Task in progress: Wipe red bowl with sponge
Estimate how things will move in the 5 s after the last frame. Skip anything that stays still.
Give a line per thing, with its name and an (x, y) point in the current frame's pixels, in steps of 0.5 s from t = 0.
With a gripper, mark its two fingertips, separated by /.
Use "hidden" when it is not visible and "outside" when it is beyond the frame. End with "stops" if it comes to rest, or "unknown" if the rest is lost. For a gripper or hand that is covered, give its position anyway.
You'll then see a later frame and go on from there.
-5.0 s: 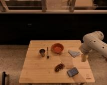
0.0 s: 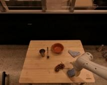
robot's right gripper: (76, 74)/(70, 62) (75, 73)/(70, 64) (74, 72)/(70, 64) (73, 72)/(71, 67) (73, 66)/(72, 65) (73, 69)/(70, 63) (75, 72)/(68, 61) (74, 74)/(68, 62) (75, 75)/(69, 64) (76, 77)/(69, 65) (75, 76)/(69, 66)

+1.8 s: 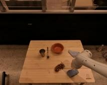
blue sponge: (73, 73) (73, 73) (73, 73) (73, 73) (73, 73) (73, 73) (73, 73) (72, 71) (71, 69) (70, 67) (70, 65)
robot's right gripper: (72, 68)/(71, 66) (73, 67)/(71, 64) (74, 72)/(69, 61) (75, 73)/(68, 61) (75, 75)/(68, 63) (76, 76)/(69, 65) (75, 77)/(69, 65) (74, 74)/(70, 67) (72, 71)/(72, 70) (73, 69)/(73, 69) (74, 68)/(73, 67)

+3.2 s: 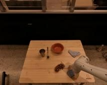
blue sponge: (73, 73) (72, 71) (71, 68) (70, 66) (69, 64) (69, 62) (68, 59) (67, 57) (66, 55) (65, 53) (65, 51)
robot's right gripper: (75, 76)/(69, 66) (73, 72)/(71, 68) (72, 71)/(72, 70) (73, 69)/(73, 68) (74, 67)/(74, 66) (74, 65)/(73, 64) (73, 61)/(72, 60) (70, 58)/(69, 57) (67, 54)/(67, 54) (66, 52)/(66, 51) (65, 49)/(64, 49)

